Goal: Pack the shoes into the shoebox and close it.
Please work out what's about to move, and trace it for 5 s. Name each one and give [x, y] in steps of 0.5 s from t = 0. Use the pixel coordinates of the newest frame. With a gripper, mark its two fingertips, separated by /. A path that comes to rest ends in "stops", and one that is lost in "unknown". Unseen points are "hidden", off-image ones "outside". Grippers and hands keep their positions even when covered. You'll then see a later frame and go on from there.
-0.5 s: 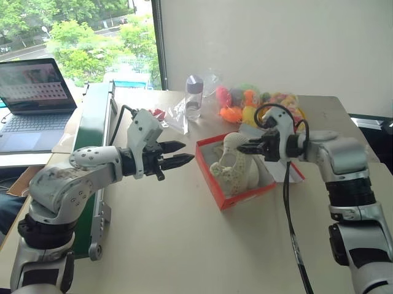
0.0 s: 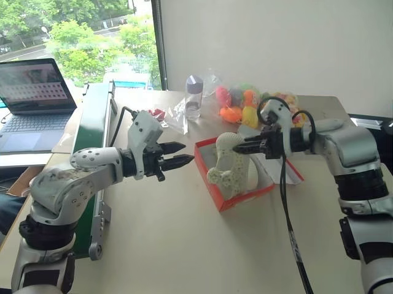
cream shoe with bow: [230, 165] [226, 171] [223, 177] [221, 182] [223, 183] [226, 184] [227, 184] [226, 182] [225, 182] [224, 181] hidden
red shoebox lid: [269, 155] [267, 159] [265, 163] [263, 167] [263, 167] [266, 164] [266, 162] [268, 156] [268, 144] [256, 142] [242, 159]
left gripper: [186, 145]/[195, 157] [184, 146]/[193, 158] [182, 147]/[191, 158] [184, 147]/[193, 158] [189, 147]/[198, 158] [193, 153]/[199, 166] [195, 162]/[197, 178] [187, 168]/[189, 183] [175, 175]/[177, 190] [168, 175]/[172, 189] [166, 176]/[170, 190]
right gripper: [232, 148]/[235, 150] [225, 155]/[227, 157] [218, 161]/[220, 163] [211, 169]/[213, 170] [214, 156]/[217, 158] [255, 150]/[258, 152] [292, 188]/[294, 190] [284, 186]/[286, 189] [292, 150]/[292, 153] [280, 129]/[279, 132] [242, 154]/[243, 156]

